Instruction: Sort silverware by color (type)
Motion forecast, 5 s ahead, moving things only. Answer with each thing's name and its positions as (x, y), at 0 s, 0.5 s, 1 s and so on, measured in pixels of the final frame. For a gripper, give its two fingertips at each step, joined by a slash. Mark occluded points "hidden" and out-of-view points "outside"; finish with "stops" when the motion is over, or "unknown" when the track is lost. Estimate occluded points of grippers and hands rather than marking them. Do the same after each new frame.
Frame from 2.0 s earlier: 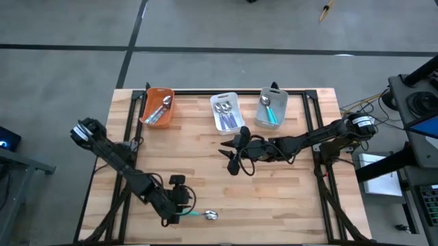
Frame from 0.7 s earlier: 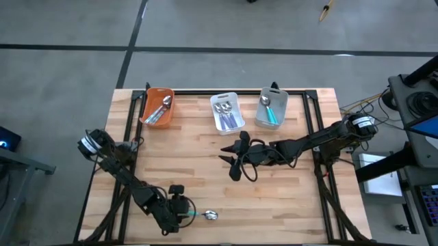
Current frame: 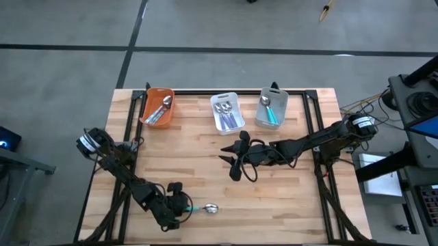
teal-handled spoon: (198, 208) (197, 205) (198, 193) (197, 174) (202, 165) (203, 165) (204, 163) (217, 130) (247, 113) (272, 108) (273, 111)
robot's left gripper: (187, 208)/(187, 210) (188, 205)/(188, 207) (190, 190)/(190, 193) (191, 171)/(191, 174) (196, 164)/(196, 167) (197, 164)/(197, 166) (197, 161)/(197, 168) (192, 146)/(195, 159) (187, 138)/(191, 151) stops
robot's right gripper: (219, 156)/(221, 150) (220, 158)/(222, 152) (226, 165)/(226, 159) (213, 169)/(214, 163) (204, 168)/(205, 157) (196, 170)/(197, 160) (197, 165)/(197, 164) (208, 135)/(209, 134) (243, 105)/(243, 104) (272, 104)/(273, 104) (271, 110)/(273, 109)

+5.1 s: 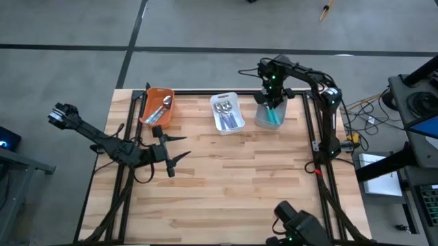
robot's left gripper: (187, 138)/(191, 150) (187, 138)/(191, 150) (187, 138)/(191, 150) (187, 138)/(191, 150) (187, 139)/(191, 151) (193, 147)/(197, 158) (206, 151)/(210, 162) (217, 141)/(221, 151) (226, 138)/(230, 146) (227, 131)/(229, 134) (224, 124)/(225, 125)
robot's right gripper: (271, 110)/(272, 110) (270, 111)/(271, 111) (268, 108)/(269, 107) (265, 107)/(268, 106) (263, 105)/(267, 103) (247, 110)/(249, 108) (230, 141)/(231, 137) (231, 142)/(231, 138) (240, 142)/(240, 138) (251, 144)/(251, 140) (266, 140)/(267, 136)

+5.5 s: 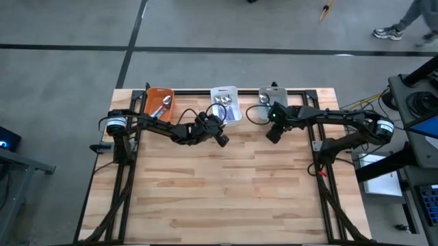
robot's left gripper: (223, 123)/(225, 125) (226, 127)/(226, 128) (216, 145)/(217, 146) (192, 145)/(192, 147) (179, 145)/(180, 147) (174, 150)/(174, 152) (168, 145)/(168, 147) (171, 144)/(171, 146) stops
robot's right gripper: (274, 127)/(276, 125) (270, 131)/(272, 128) (250, 129)/(251, 125) (257, 129)/(256, 125) (259, 136)/(259, 132) (265, 143)/(264, 139) (273, 146)/(272, 142) (276, 146)/(276, 141) (275, 139)/(275, 135) stops

